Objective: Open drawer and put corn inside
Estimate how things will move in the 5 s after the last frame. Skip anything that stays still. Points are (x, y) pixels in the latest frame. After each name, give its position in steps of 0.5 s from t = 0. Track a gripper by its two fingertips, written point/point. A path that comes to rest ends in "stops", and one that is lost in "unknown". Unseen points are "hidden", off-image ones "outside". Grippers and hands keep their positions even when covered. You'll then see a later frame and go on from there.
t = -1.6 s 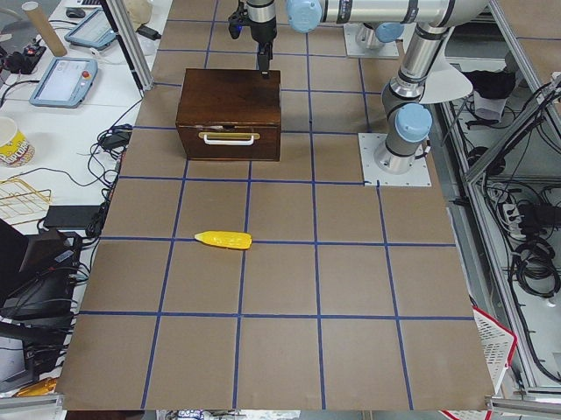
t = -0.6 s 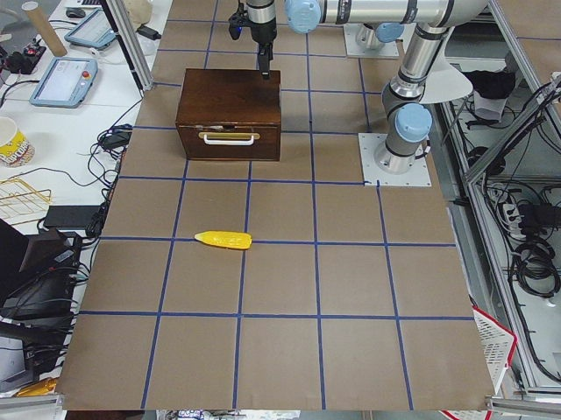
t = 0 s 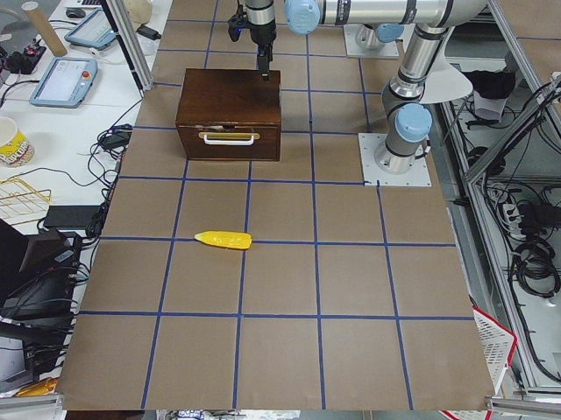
robot's left gripper: (267, 81)/(270, 63) (266, 80)/(269, 62) (260, 81)/(263, 63) (254, 104)/(255, 84) (249, 135)/(252, 111) (237, 157)/(242, 132) (230, 165)/(235, 140) (229, 165)/(232, 139) stops

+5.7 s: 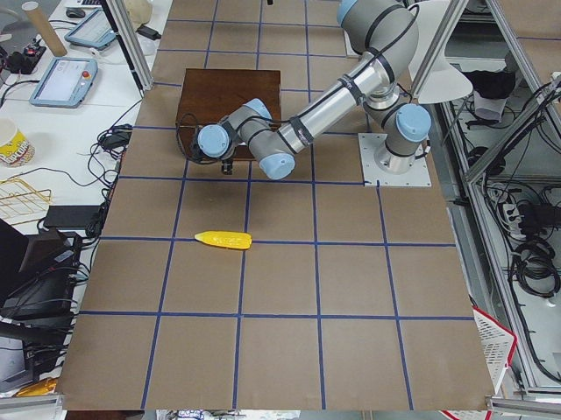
robot's left gripper: (230, 165)/(231, 141) (230, 166)/(231, 142) (229, 169)/(230, 144) (229, 173)/(230, 149) (229, 177)/(231, 152) (229, 179)/(231, 155) (230, 181)/(231, 157) (228, 182)/(229, 157) (227, 183)/(228, 158) (226, 184)/(228, 159) (227, 189)/(228, 164)

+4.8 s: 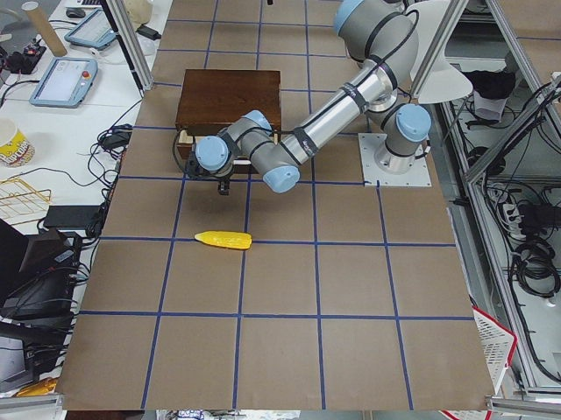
robot's left gripper: (227, 186)/(228, 162) (225, 190)/(226, 165) (223, 196)/(225, 170) (223, 198)/(225, 173) (223, 200)/(225, 174) (220, 203)/(223, 177) (221, 206)/(224, 180) (221, 211)/(224, 184) (220, 223)/(224, 197) (219, 242)/(226, 218) (226, 246)/(232, 222)

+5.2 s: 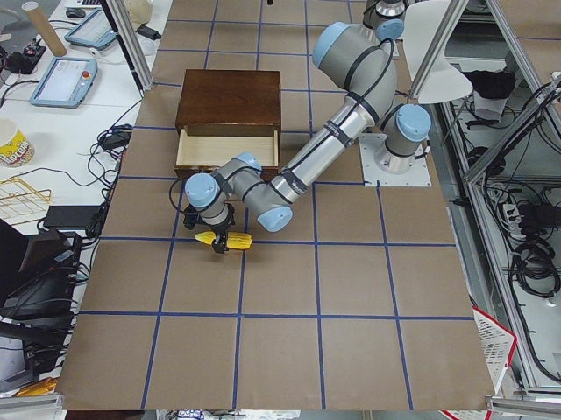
yellow corn cob: (224, 240) (221, 239) (218, 239) (210, 229) (204, 207) (205, 166) (209, 134) (218, 141) (224, 147) (225, 150) (226, 153)
robot's left gripper: (226, 248)/(232, 224) (227, 250)/(232, 228) (225, 244)/(227, 236) (214, 238)/(216, 231) (208, 208)/(210, 202) (208, 163)/(210, 157) (214, 139)/(215, 133) (225, 145)/(225, 140) (230, 152)/(230, 146) (229, 158)/(230, 148) (227, 160)/(229, 138)

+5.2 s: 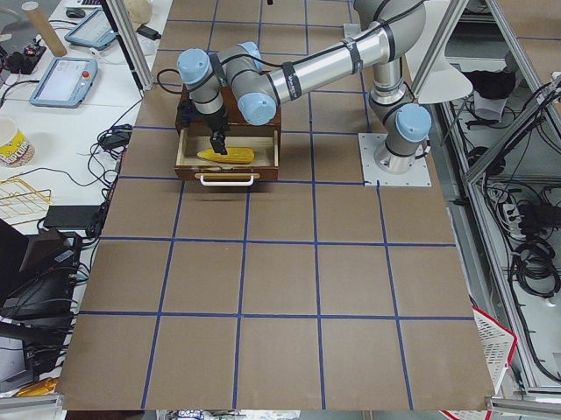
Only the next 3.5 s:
robot's left gripper: (226, 155)/(228, 133) (221, 136)/(225, 115) (223, 106)/(228, 86) (232, 89)/(238, 71) (247, 83)/(251, 65) (255, 80)/(259, 62) (262, 81)/(265, 63) (262, 81)/(265, 64)

